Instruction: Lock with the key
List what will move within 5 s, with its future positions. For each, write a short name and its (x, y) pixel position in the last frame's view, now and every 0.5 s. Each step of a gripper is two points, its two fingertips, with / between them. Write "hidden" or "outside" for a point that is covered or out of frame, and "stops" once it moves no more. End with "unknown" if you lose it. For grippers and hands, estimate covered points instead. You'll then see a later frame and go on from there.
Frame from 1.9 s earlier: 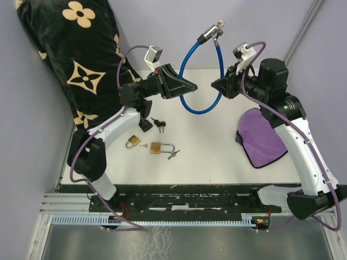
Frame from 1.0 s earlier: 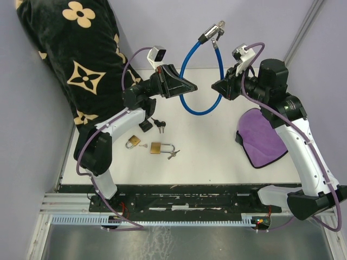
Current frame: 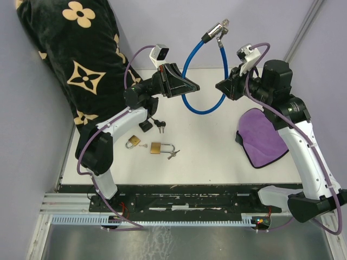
blue cable lock: (205, 69) (206, 70) (206, 71) (207, 73) (207, 75) (205, 81) (203, 87) (201, 92) stops
silver cable lock keys: (225, 27) (226, 28) (228, 29) (227, 32) (220, 36) (214, 42) (208, 49) (204, 54) stops
robot's left gripper: (199, 87)/(198, 87) (201, 89)/(199, 90) (201, 90)/(199, 90) (201, 95)/(200, 95) (196, 96)/(196, 96) (195, 96)/(190, 97) (194, 94)/(188, 97) (170, 74)/(176, 86) (181, 68)/(195, 77) (191, 71)/(196, 75) (194, 70)/(196, 72)
robot's right gripper: (219, 83)/(221, 82) (218, 83)/(220, 82) (220, 83)/(222, 82) (223, 83)/(224, 82) (226, 85)/(228, 83) (227, 82)/(228, 81) (218, 88)/(219, 87) (215, 89)/(217, 87) (215, 89)/(216, 88) (214, 89)/(216, 88) (213, 95)/(214, 93)

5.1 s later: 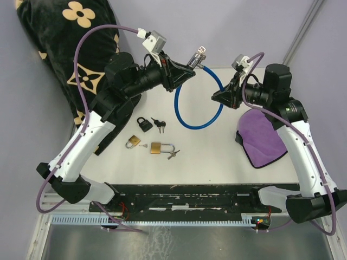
blue cable lock: (199, 92) (204, 94) (205, 97) (203, 98) (201, 100) (195, 96) (191, 90) (191, 83) (192, 73) (192, 70) (192, 70)
silver cable lock keys: (202, 51) (209, 54) (209, 57) (206, 59) (204, 61) (201, 57) (204, 50) (211, 45) (215, 37) stops
robot's left gripper: (193, 71)/(195, 72) (201, 74)/(202, 75) (200, 79)/(200, 80) (202, 79)/(202, 79) (200, 82)/(200, 83) (192, 80)/(193, 82) (188, 78)/(192, 84) (160, 77)/(170, 88) (210, 84)/(225, 90) (198, 62)/(211, 63) (206, 57)/(218, 59)
robot's right gripper: (213, 96)/(214, 94) (214, 102)/(215, 101) (219, 97)/(220, 96) (211, 106)/(212, 104) (215, 105)/(216, 103) (203, 98)/(204, 97) (201, 94)/(201, 93) (202, 86)/(203, 85) (204, 78)/(205, 77) stops

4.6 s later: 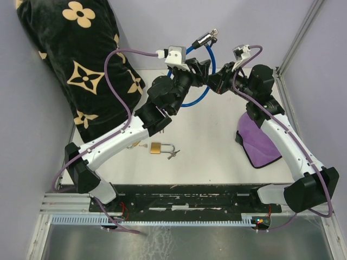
blue cable lock: (191, 70) (192, 70) (192, 70) (189, 80) (186, 90) (187, 93) (187, 97) (185, 101) stops
silver cable lock keys: (215, 36) (216, 37) (218, 38) (219, 56) (220, 76) (224, 86) (223, 93) (220, 97) stops
robot's left gripper: (198, 59)/(211, 60) (209, 57)/(219, 58) (217, 54)/(218, 54) (207, 62)/(208, 62) (208, 89)/(209, 90) (212, 99)/(212, 100) (211, 99)/(212, 100) (206, 106)/(206, 107) stops
robot's right gripper: (203, 77)/(204, 77) (202, 77)/(203, 77) (203, 78)/(204, 78) (215, 96)/(226, 85) (241, 62)/(245, 55) (217, 77)/(218, 75) (215, 91)/(217, 87) (232, 77)/(235, 74) (229, 82)/(230, 83) (223, 90)/(224, 90) (220, 92)/(220, 92)

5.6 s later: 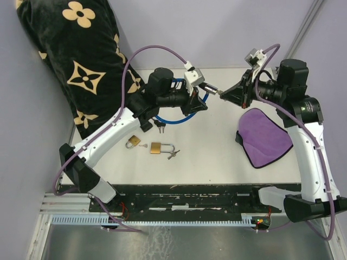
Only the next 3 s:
blue cable lock: (184, 101) (187, 101) (185, 99) (183, 109) (180, 120) (182, 121) (185, 122)
silver cable lock keys: (222, 94) (226, 96) hidden hidden (216, 125) (214, 127) (212, 129)
robot's left gripper: (206, 106)/(207, 107) (211, 107)/(211, 108) (208, 102)/(209, 103) (200, 107)/(200, 107) (198, 122)/(198, 122) (201, 122)/(205, 122) (177, 91)/(194, 97)
robot's right gripper: (221, 94)/(221, 94) (226, 94)/(226, 94) (234, 92)/(234, 92) (233, 101)/(233, 101) (217, 122)/(217, 122) (211, 125)/(213, 125) (233, 95)/(251, 86)

